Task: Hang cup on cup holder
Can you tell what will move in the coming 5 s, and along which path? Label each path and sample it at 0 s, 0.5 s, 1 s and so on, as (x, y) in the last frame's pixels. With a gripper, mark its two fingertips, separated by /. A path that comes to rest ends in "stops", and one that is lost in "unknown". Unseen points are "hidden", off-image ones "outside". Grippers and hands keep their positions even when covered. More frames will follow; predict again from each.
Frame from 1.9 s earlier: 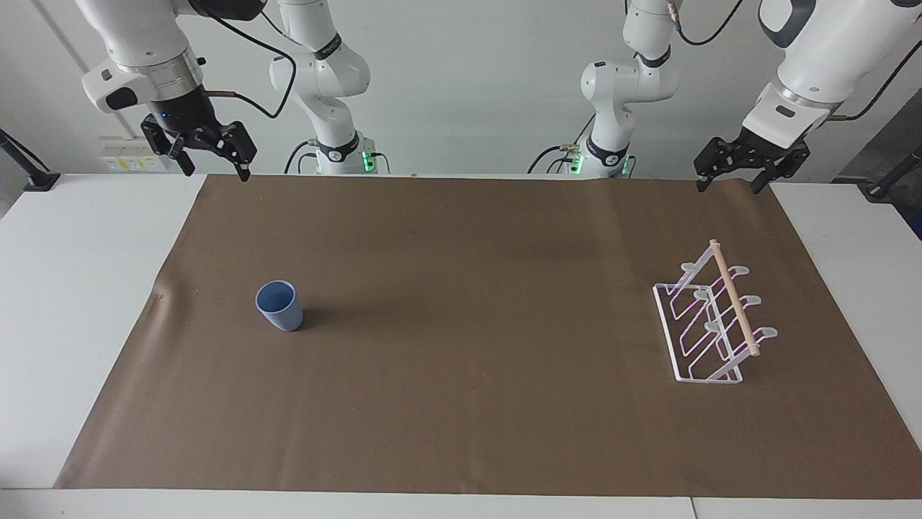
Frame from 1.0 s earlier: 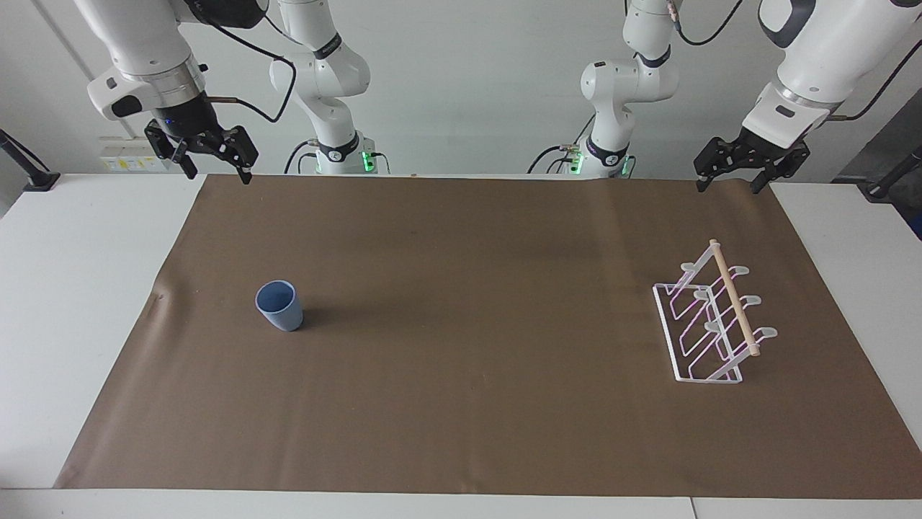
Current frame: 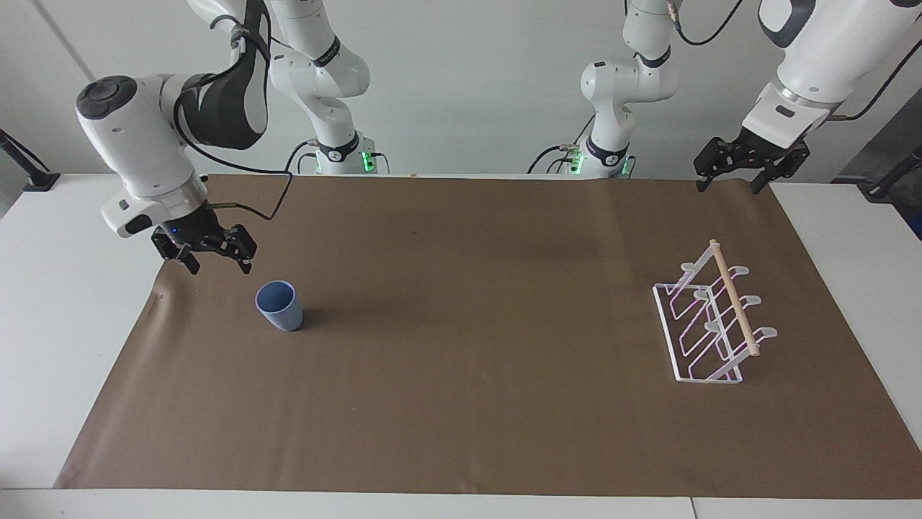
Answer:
blue cup: (279, 306) (279, 306) (279, 306) (279, 306) (279, 306) (279, 306) (289, 297) (319, 275) (362, 220) (392, 185) (410, 174)
robot's left gripper: (704, 188)/(754, 189) (704, 188)/(754, 189) (704, 188)/(754, 189) (704, 188)/(754, 189) (701, 188)/(752, 189) (702, 186)/(752, 187) (708, 184)/(759, 185) (704, 181)/(756, 185) (688, 178)/(736, 185) (643, 190)/(674, 192) (602, 213)/(610, 195)
robot's right gripper: (198, 269)/(246, 268) (218, 299)/(263, 298) (230, 300)/(273, 298) (232, 303)/(275, 301) (248, 306)/(269, 304) (259, 306)/(261, 306) (265, 295)/(267, 295) (296, 275)/(298, 275) (341, 227)/(343, 225) (367, 192)/(368, 191) (406, 187)/(407, 185)

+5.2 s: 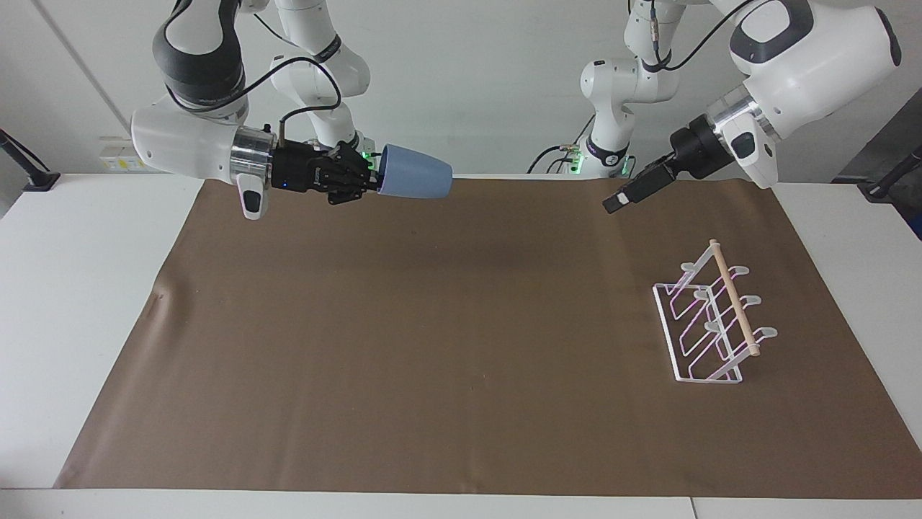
blue cup: (415, 173) (468, 184) (486, 188) (490, 187) (490, 187) (490, 187) (490, 187) (490, 189) (491, 190) (493, 189) (517, 211)
robot's left gripper: (588, 220)/(589, 195) (545, 222)/(536, 183) (529, 220)/(518, 177) (517, 219)/(507, 177) (517, 216)/(506, 173) (510, 211)/(499, 169) (508, 211)/(498, 174) (507, 210)/(498, 176) (512, 210)/(502, 176) (518, 213)/(507, 180) (540, 229)/(529, 198)
robot's right gripper: (434, 190)/(435, 189) (460, 197)/(460, 196) (470, 197)/(470, 196) (470, 197)/(470, 196) (470, 197)/(470, 196) (470, 197)/(470, 196) (470, 197)/(470, 196) (469, 197)/(469, 196) (467, 203)/(468, 189) (457, 210)/(459, 191) (400, 230)/(418, 206)

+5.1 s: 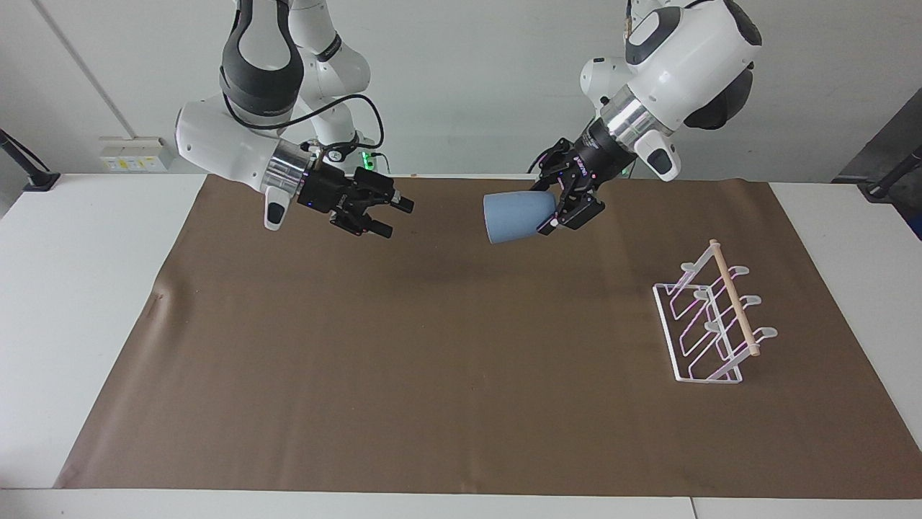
blue cup: (520, 215) (551, 235) (593, 249) (645, 255) (693, 264) (726, 284) (732, 305) (730, 317) (727, 328) (716, 329) (707, 329)
robot's left gripper: (544, 231)/(532, 201) (575, 248)/(565, 221) (614, 259)/(611, 234) (663, 267)/(670, 243) (699, 270)/(712, 246) (743, 292)/(754, 267) (744, 320)/(754, 294) (746, 332)/(756, 306) (741, 337)/(751, 312) (727, 340)/(738, 315) (715, 337)/(727, 314)
robot's right gripper: (390, 232)/(410, 209) (326, 241)/(365, 226) (276, 244)/(325, 234) (220, 202)/(271, 198) (209, 188)/(256, 192) (197, 184)/(247, 188) (185, 183)/(234, 188) (188, 184)/(237, 188) (196, 184)/(245, 188) (204, 186)/(254, 189) (204, 186)/(254, 189)

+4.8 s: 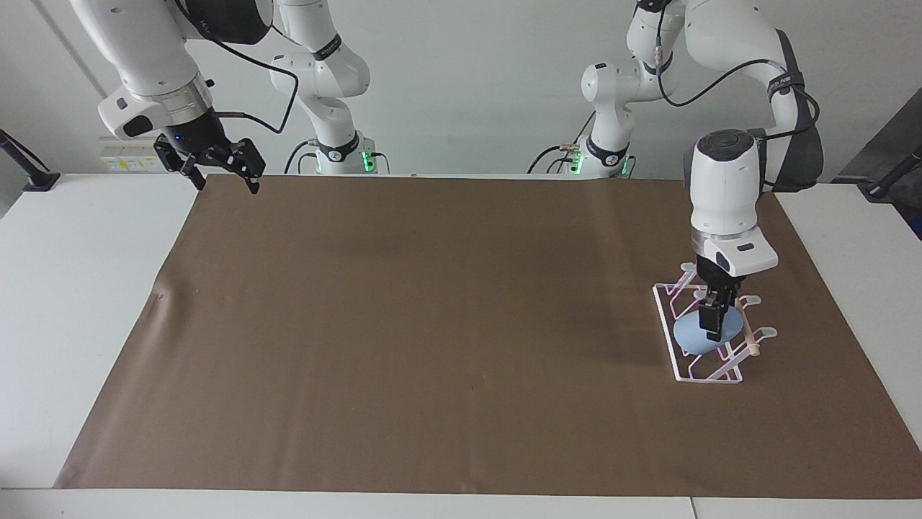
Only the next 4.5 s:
robot's left gripper: (718, 339)/(729, 315) (716, 336)/(728, 313) (717, 335)/(731, 307) (721, 314)/(741, 282) (705, 264)/(743, 243) (703, 233)/(752, 224) (703, 219)/(754, 215) (709, 211)/(757, 209) (712, 210)/(761, 208) (708, 202)/(757, 201)

